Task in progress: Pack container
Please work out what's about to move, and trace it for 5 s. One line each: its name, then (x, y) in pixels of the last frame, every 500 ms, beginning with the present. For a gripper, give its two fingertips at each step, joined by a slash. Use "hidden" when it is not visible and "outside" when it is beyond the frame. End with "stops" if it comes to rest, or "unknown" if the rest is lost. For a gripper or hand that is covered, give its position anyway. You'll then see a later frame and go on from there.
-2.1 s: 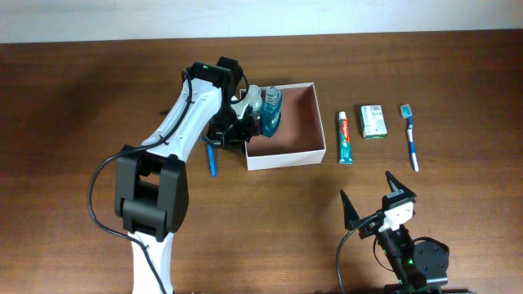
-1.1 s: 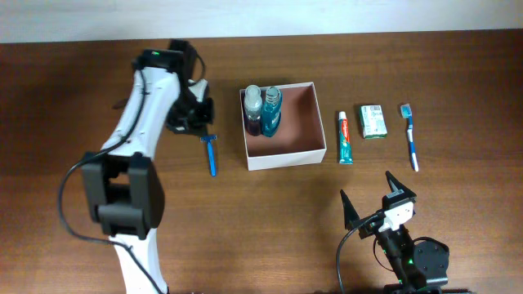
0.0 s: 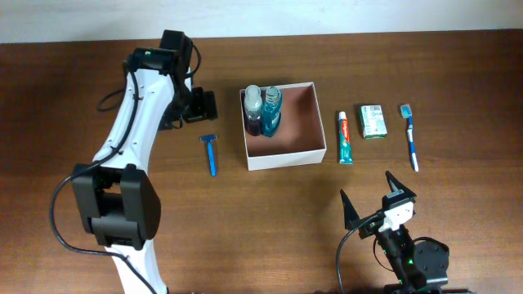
robot's left gripper: (173, 127)/(211, 119) (150, 127)/(189, 116) stops
robot's right gripper: (343, 191)/(382, 175) (343, 191)/(382, 175) (343, 191)/(382, 175) (339, 194)/(377, 175) (352, 183)/(397, 163) (383, 127)/(435, 109) (367, 105)/(407, 90) (356, 107)/(392, 94) (353, 116)/(387, 106) (360, 121)/(393, 115) (355, 128)/(387, 123)

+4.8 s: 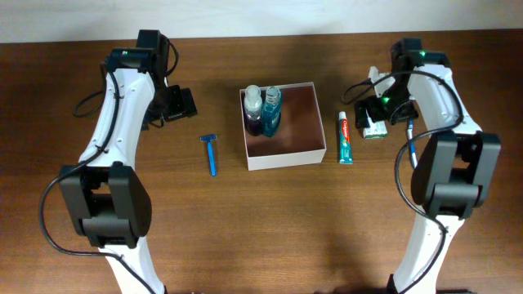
green and white soap box: (373, 122) (373, 122) (373, 122) (373, 122) (373, 122) (374, 123) (375, 126) (373, 140) (381, 165) stops
robot's right gripper: (357, 127)/(389, 122) (355, 124)/(386, 118) (355, 124)/(387, 118) (354, 126)/(386, 122) (355, 128)/(386, 124) (364, 128)/(384, 125) (366, 131)/(383, 129) (363, 109)/(380, 110) (364, 121)/(385, 122) (364, 158)/(392, 159) (365, 171)/(396, 172)

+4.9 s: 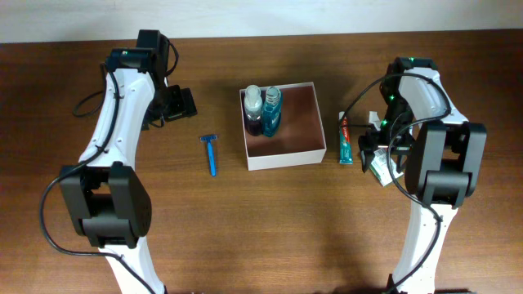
robot's right gripper: (365, 171)/(395, 172) (365, 168)/(401, 168) (375, 159)/(416, 159) (368, 153)/(406, 150) (366, 163)/(400, 155) (362, 172)/(395, 162) (361, 176)/(393, 166) (362, 178)/(394, 168) (365, 177)/(392, 168) (365, 177)/(392, 168) (371, 173)/(385, 169)

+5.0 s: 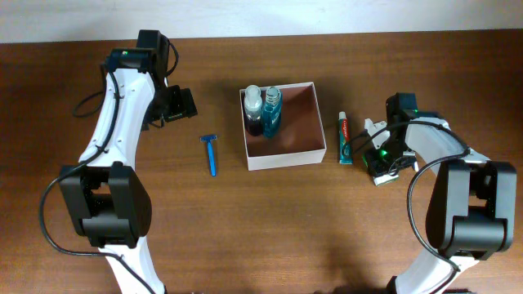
green and white soap box: (381, 167) (382, 149) (345, 125) (312, 110) (306, 116) (301, 125) (300, 131) (301, 135) stops
robot's right gripper: (371, 173)/(385, 169) (371, 149)/(384, 147) (331, 111)/(344, 110) (300, 111)/(313, 110) (292, 118)/(306, 117) (290, 122)/(306, 122) (289, 124)/(310, 123) (331, 94)/(358, 97) (352, 113)/(379, 114) (337, 128)/(360, 128) (334, 139)/(356, 138)

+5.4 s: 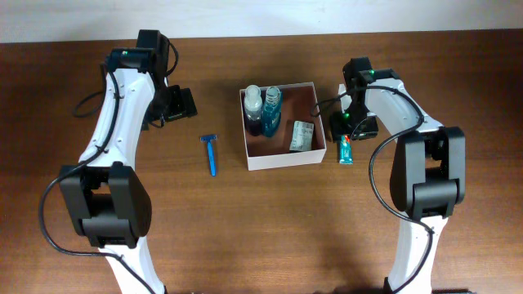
teal toothpaste tube: (345, 138) (345, 138) (345, 138) (345, 138) (346, 139) (346, 140) (346, 140) (346, 140) (349, 133) (333, 114) (320, 111)
robot's right gripper: (335, 140)/(356, 139) (335, 140)/(356, 139) (335, 140)/(355, 138) (338, 140)/(352, 139) (346, 130)/(348, 130) (343, 126)/(349, 126) (341, 135)/(348, 135) (341, 140)/(347, 139) (347, 140)/(348, 140) (330, 104)/(331, 104) (305, 105)/(307, 105)

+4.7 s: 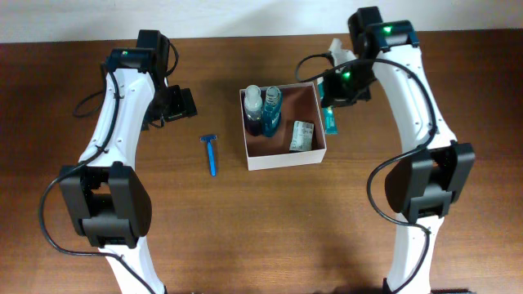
teal toothpaste tube: (326, 107) (316, 114) (308, 119) stops
blue and white toothbrush: hidden hidden hidden (410, 137) (410, 137) (410, 137) (410, 137) (409, 137) (408, 137) (399, 112) (358, 96)
robot's right gripper: (321, 105)/(322, 105) (306, 103)/(309, 103) (306, 103)/(312, 103) (370, 98)/(385, 101) (405, 107)/(438, 112) (407, 123)/(433, 124) (391, 136)/(416, 136) (391, 140)/(415, 139) (405, 141)/(405, 141) (399, 128)/(399, 128) (357, 93)/(357, 93)

